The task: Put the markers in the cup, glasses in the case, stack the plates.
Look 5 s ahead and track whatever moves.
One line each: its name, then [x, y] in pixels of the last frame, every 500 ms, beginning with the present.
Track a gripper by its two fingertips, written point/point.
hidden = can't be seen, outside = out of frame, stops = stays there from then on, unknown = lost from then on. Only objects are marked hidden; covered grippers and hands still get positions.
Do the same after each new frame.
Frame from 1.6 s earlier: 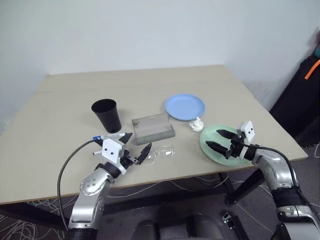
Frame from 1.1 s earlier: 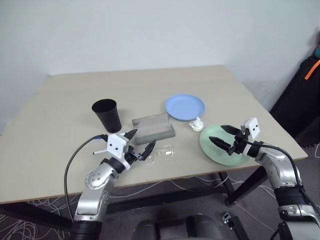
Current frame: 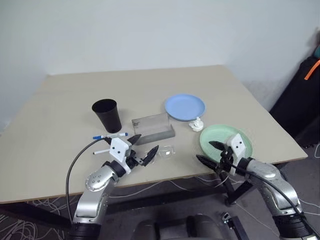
green plate: [226, 145] [226, 144] [226, 144] [230, 141] [220, 112] [194, 97] [183, 106] stops
left gripper: [142, 134]/[159, 145] [146, 136]/[163, 147] [151, 137]/[167, 149] [151, 137]/[168, 149] [151, 135]/[168, 147] [149, 134]/[166, 145] [145, 134]/[162, 145] [147, 126]/[162, 140] [150, 127]/[153, 145] [153, 139]/[150, 156] [153, 147]/[151, 161]
right gripper: [196, 155]/[209, 142] [199, 158]/[212, 145] [203, 159]/[215, 148] [212, 151]/[216, 148] [208, 127]/[210, 123] [189, 109]/[190, 105] [179, 109]/[186, 104] [184, 125]/[190, 110] [184, 140]/[191, 127] [179, 141]/[188, 130] [176, 142]/[186, 132]

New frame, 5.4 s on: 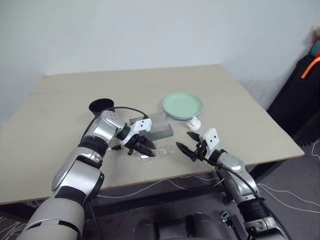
clear eyeglasses: [155, 154] [156, 154] [155, 155] [156, 154] [157, 154] [156, 146] [153, 115] [153, 127] [155, 136] [156, 143] [154, 138]
gray glasses case: [153, 128] [153, 128] [153, 128] [153, 128] [153, 128] [153, 128] [153, 128] [153, 128] [153, 128] [154, 136] [152, 140]
left gripper: [155, 149]/[154, 156] [157, 147]/[156, 153] [157, 150]/[155, 152] [157, 150]/[157, 153] [158, 151]/[158, 154] [159, 144]/[159, 146] [155, 116]/[155, 118] [156, 127]/[157, 129] [157, 136]/[158, 139] [155, 143]/[157, 146] [156, 132]/[159, 144]

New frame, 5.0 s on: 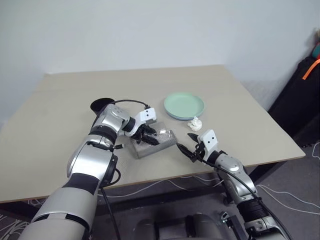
clear eyeglasses: [154, 138] [155, 139] [156, 140] [158, 144] [158, 145] hidden hidden hidden hidden hidden hidden
gray glasses case: [152, 140] [152, 140] [153, 141] [155, 143] [158, 146] [159, 149] stops
black-capped marker: [108, 149] [108, 149] [108, 149] [108, 149] [108, 149] [108, 149] [108, 149] [108, 149] [108, 149] [120, 135] [135, 116]
left gripper: [156, 132]/[159, 144] [150, 114]/[152, 122] [146, 121]/[148, 125] [150, 125]/[151, 127] [158, 133]/[159, 136] [155, 136]/[155, 138] [142, 125]/[141, 128] [126, 135]/[126, 142] [111, 145]/[111, 157] [124, 131]/[123, 138] [138, 113]/[138, 115]
right gripper: [176, 143]/[187, 134] [176, 143]/[186, 133] [175, 143]/[185, 132] [174, 143]/[185, 132] [173, 143]/[183, 132] [173, 141]/[184, 131] [174, 138]/[185, 128] stops

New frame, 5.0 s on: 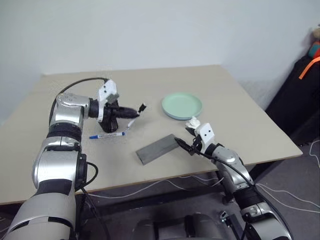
black-capped marker: [135, 116] [111, 83] [106, 94] hidden hidden hidden hidden hidden hidden hidden hidden
left gripper: [138, 113]/[138, 115] [110, 79]/[114, 82] [104, 89]/[107, 91] [105, 85]/[114, 91] [110, 93]/[118, 104] [110, 128]/[111, 139] [113, 130]/[115, 140] [117, 130]/[119, 137] [119, 128]/[121, 137] [121, 127]/[123, 137] [124, 129]/[126, 140]

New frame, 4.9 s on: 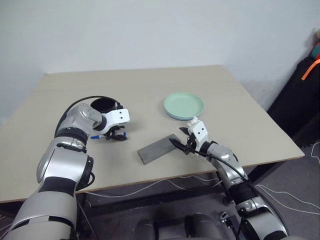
blue-capped marker: [109, 136] [106, 138] [103, 141] [102, 145] [100, 149] [121, 135] [117, 89] [104, 85] [101, 95] [110, 113] hidden
left gripper: [125, 127]/[127, 139] [121, 135]/[122, 147] [116, 141]/[118, 151] [112, 143]/[113, 151] [108, 146]/[108, 150] [126, 132]/[127, 135] [118, 84]/[121, 87] [104, 79]/[108, 80] [100, 81]/[110, 84] [105, 84]/[118, 89] [131, 95]/[141, 104]
right gripper: [169, 138]/[179, 128] [170, 139]/[181, 128] [171, 139]/[182, 128] [172, 138]/[182, 128] [172, 137]/[182, 127] [172, 137]/[182, 127] [172, 136]/[183, 125] [171, 136]/[182, 125] [171, 135]/[182, 125] [174, 133]/[185, 122] [183, 124]/[194, 114]

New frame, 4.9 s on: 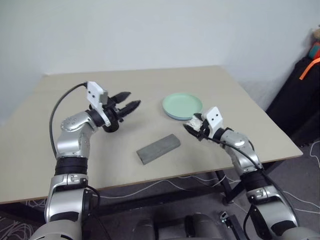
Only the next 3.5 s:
crumpled white tissue: [195, 124] [195, 124] [194, 124] [194, 124] [192, 116] [189, 107] [186, 110] [185, 110]
left gripper: [130, 92]/[141, 101] [136, 107]/[145, 115] [141, 122]/[150, 129] [141, 125]/[151, 132] [141, 127]/[150, 133] [142, 128]/[152, 134] stops
right gripper: [183, 125]/[194, 114] [185, 123]/[195, 112] [186, 121]/[196, 110] [188, 126]/[196, 119] [190, 114]/[195, 111] [188, 105]/[192, 101] [185, 104]/[191, 98] [186, 113]/[193, 107]

